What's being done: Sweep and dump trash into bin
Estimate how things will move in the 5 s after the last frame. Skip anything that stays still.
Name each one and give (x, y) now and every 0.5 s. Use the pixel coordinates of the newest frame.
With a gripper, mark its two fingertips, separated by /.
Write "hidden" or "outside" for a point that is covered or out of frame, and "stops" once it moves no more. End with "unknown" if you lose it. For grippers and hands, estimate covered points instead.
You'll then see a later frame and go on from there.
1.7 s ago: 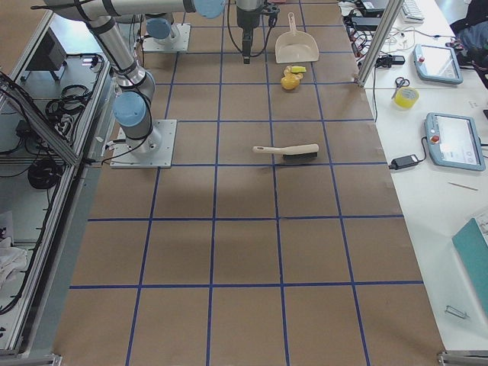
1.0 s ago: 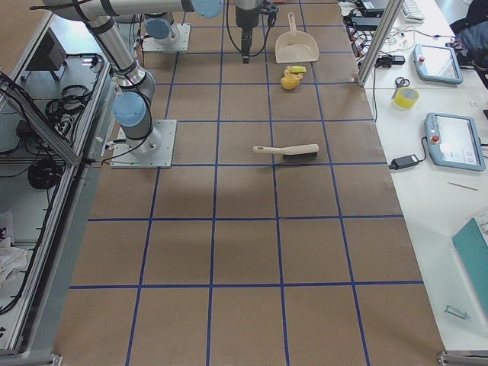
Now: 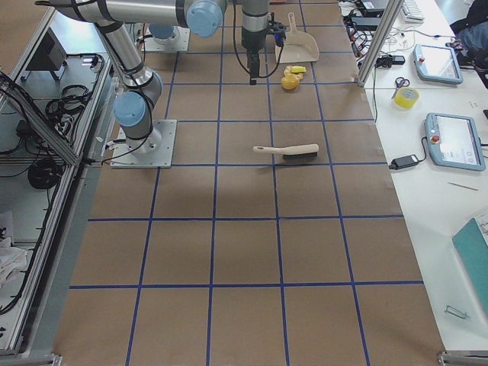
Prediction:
beige hand brush with black bristles: (290, 152) (290, 152) (290, 152) (290, 152) (290, 152) (290, 152) (290, 151) (291, 150) (291, 149) (291, 130) (289, 111)
robot's left gripper: outside (299, 1)/(283, 3) (301, 13)/(286, 14) (302, 19)/(287, 19) (301, 23)/(286, 23) (299, 27)/(285, 27) (294, 28)/(287, 28) stops
robot's right gripper: (251, 68)/(253, 83) (257, 99)/(261, 116) (265, 118)/(269, 135) (267, 129)/(274, 146) (267, 138)/(273, 155) (266, 144)/(271, 162) (265, 145)/(270, 162) (265, 150)/(268, 160) (267, 151)/(269, 156) (272, 134)/(273, 139) (267, 106)/(267, 110)

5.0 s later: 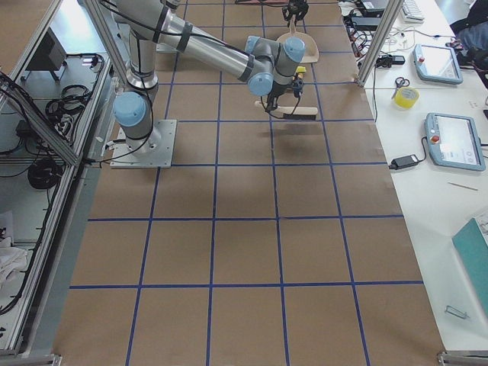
beige hand brush with black bristles: (290, 111) (284, 100) (278, 89) (279, 79) (285, 70) (286, 61) (287, 52) (286, 49) (284, 50) (290, 65) (295, 88)
beige dustpan: (296, 44) (296, 44) (296, 44) (296, 44) (296, 44) (296, 45) (296, 46) (297, 46) (297, 46) (300, 38) (303, 29)
yellow sponge piece: (298, 69) (298, 69) (298, 69) (297, 65) (295, 58) hidden hidden hidden (292, 46) (292, 47) hidden
golden bread piece: (293, 75) (293, 75) (293, 75) (293, 71) (295, 63) (299, 58) (303, 52) (304, 49) (303, 48) (305, 42) (307, 34)
round yellow-orange toy food: hidden hidden (291, 81) (291, 76) (291, 67) hidden hidden hidden (284, 46) (284, 45) hidden
robot's left gripper: (294, 29)/(289, 29) (294, 29)/(289, 29) (294, 29)/(289, 29) (294, 29)/(289, 29) (294, 29)/(289, 29) (294, 28)/(289, 29) (294, 29)/(289, 29) (294, 28)/(289, 29) (294, 28)/(289, 28) (295, 26)/(289, 26) (294, 17)/(289, 17)
robot's right gripper: (267, 107)/(267, 112) (259, 88)/(258, 92) (254, 81)/(254, 85) (256, 73)/(256, 77) (263, 64)/(262, 67) (267, 55)/(266, 58) (266, 46)/(265, 49) (263, 42)/(262, 45) (264, 46)/(263, 49) (268, 59)/(267, 63) (271, 85)/(271, 89)

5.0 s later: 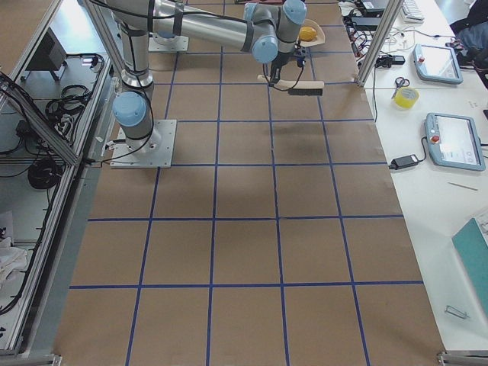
beige hand brush with black bristles: (295, 86) (294, 113) (292, 139) (294, 145) (295, 150) (294, 153) stops
robot's left gripper: (294, 18)/(289, 18) outside/(287, 1) outside outside outside outside outside outside outside outside outside
robot's right gripper: (271, 83)/(271, 87) (269, 114)/(269, 119) (267, 136)/(268, 141) (269, 142)/(269, 148) (271, 147)/(271, 152) (271, 149)/(272, 155) (273, 137)/(275, 154) (263, 106)/(264, 125) (261, 95)/(262, 114) (261, 77)/(261, 95) (257, 54)/(258, 70)

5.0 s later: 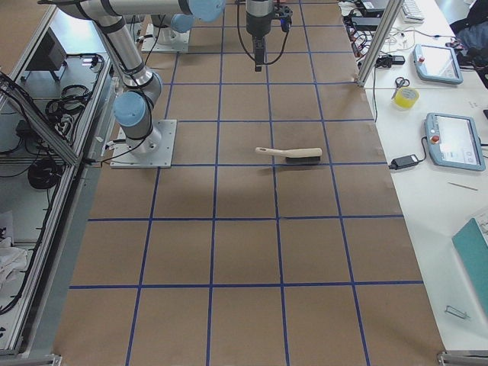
beige dustpan: hidden hidden hidden hidden hidden (300, 3) (300, 20) (298, 29) (296, 34) (294, 39) (294, 40)
robot's left gripper: outside outside outside outside outside outside (298, 7)/(292, 7) (297, 19)/(292, 19) (295, 21)/(289, 21) stops

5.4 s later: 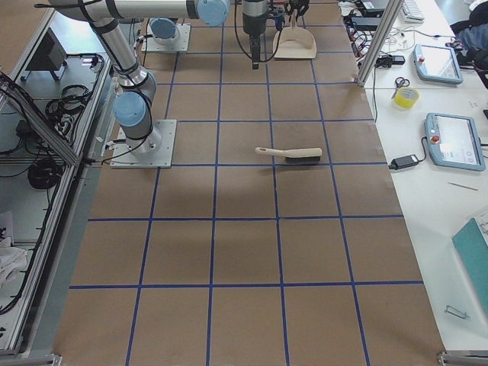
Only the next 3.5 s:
robot's left gripper: (295, 24)/(290, 24) (295, 25)/(289, 24) (300, 21)/(287, 20) outside outside outside outside outside

